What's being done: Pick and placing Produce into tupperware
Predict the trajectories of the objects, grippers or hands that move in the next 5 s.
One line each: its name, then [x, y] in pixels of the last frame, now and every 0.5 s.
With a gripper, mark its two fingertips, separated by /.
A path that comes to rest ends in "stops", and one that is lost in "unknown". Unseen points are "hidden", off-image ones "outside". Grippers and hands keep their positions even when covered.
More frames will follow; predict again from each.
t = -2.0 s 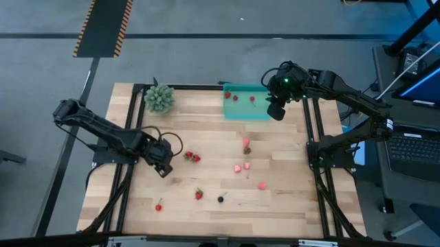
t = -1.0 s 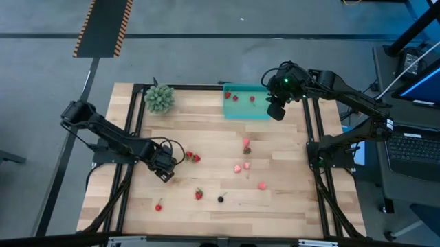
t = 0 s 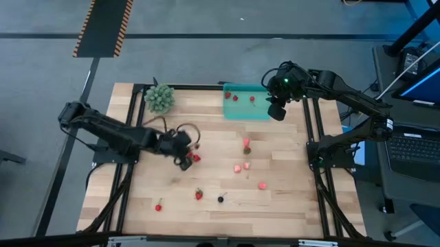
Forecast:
dark red cherry: [197, 146] [220, 111] [234, 91] hidden hidden [245, 106] stops
robot's left gripper: [193, 149]/[193, 149] [217, 106]/[217, 106] [234, 91]/[234, 91] [240, 94]/[240, 94] [236, 95]/[236, 95] [239, 96]/[241, 98] [237, 92]/[239, 95] [223, 85]/[223, 89] [198, 102]/[199, 103] [185, 128]/[186, 129] [178, 139]/[181, 145]
robot's right gripper: [267, 100]/[268, 95] [271, 95]/[273, 90] [281, 83]/[284, 79] [282, 84]/[285, 80] [282, 84]/[285, 80] [282, 84]/[285, 80] [277, 76]/[281, 72] [256, 80]/[258, 77] [269, 100]/[270, 97] [278, 111]/[279, 109] [276, 116]/[278, 114]

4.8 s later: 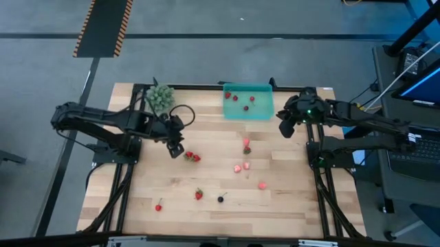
pink strawberry: [246, 142] [246, 142] [246, 142] [246, 142] [246, 142] [246, 142] hidden hidden hidden [246, 132] [253, 117]
robot's left gripper: [182, 136]/[183, 139] [174, 142]/[178, 148] [176, 147]/[179, 153] [173, 152]/[176, 159] stops
robot's right gripper: [276, 116]/[278, 113] [274, 118]/[278, 113] [270, 122]/[276, 114] [267, 127]/[272, 119] [259, 136]/[264, 129] [248, 144]/[252, 137] [244, 146]/[249, 140] [243, 145]/[248, 139] [244, 144]/[245, 140] [243, 136]/[244, 132] [251, 120]/[251, 115]

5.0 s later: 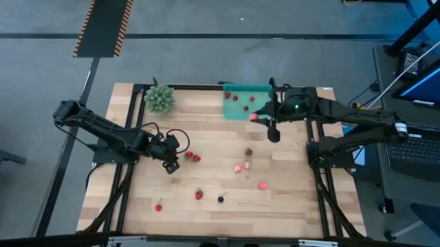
pink strawberry: [253, 117] [254, 95] hidden hidden hidden hidden [243, 97] stops
robot's right gripper: [251, 120]/[251, 115] [252, 96]/[254, 92] [248, 93]/[251, 91] [241, 97]/[244, 95] [240, 99]/[243, 97] [244, 97]/[250, 92] [255, 83]/[261, 76] [264, 123]/[266, 113] [264, 156]/[265, 147] [255, 160]/[255, 150] [250, 157]/[250, 147]

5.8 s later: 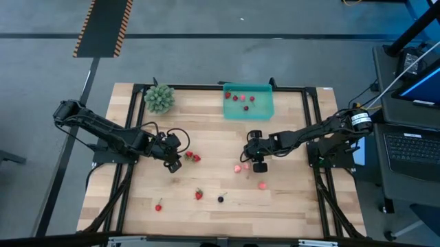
robot's right gripper: [247, 156]/[247, 151] [247, 154]/[247, 153] [242, 148]/[242, 148] [241, 98]/[241, 97] [230, 92]/[231, 92] [228, 94]/[228, 94] [229, 97]/[229, 96] [230, 96]/[233, 92] [252, 109]/[254, 103] [269, 143]/[269, 137] [268, 158]/[268, 152]

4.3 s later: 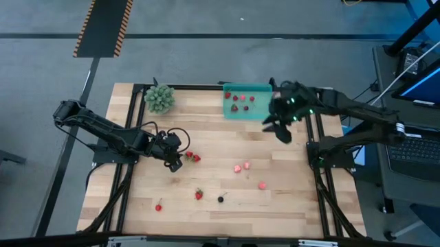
robot's right gripper: [263, 132]/[263, 125] [269, 153]/[269, 147] [271, 167]/[271, 160] [268, 174]/[268, 163] [254, 173]/[255, 161] [251, 168]/[251, 156] stops

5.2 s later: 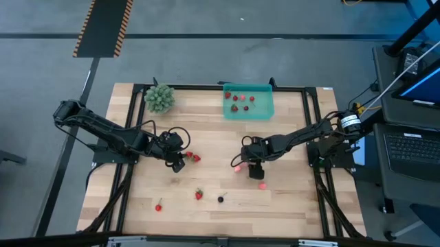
robot's right gripper: [249, 167]/[250, 156] [249, 167]/[249, 156] [245, 170]/[244, 158] [244, 169]/[243, 160] [241, 160]/[241, 155] [242, 112]/[243, 107] [247, 102]/[249, 98] [248, 99]/[250, 95] [250, 101]/[252, 98] [246, 101]/[247, 98] [245, 100]/[249, 94]

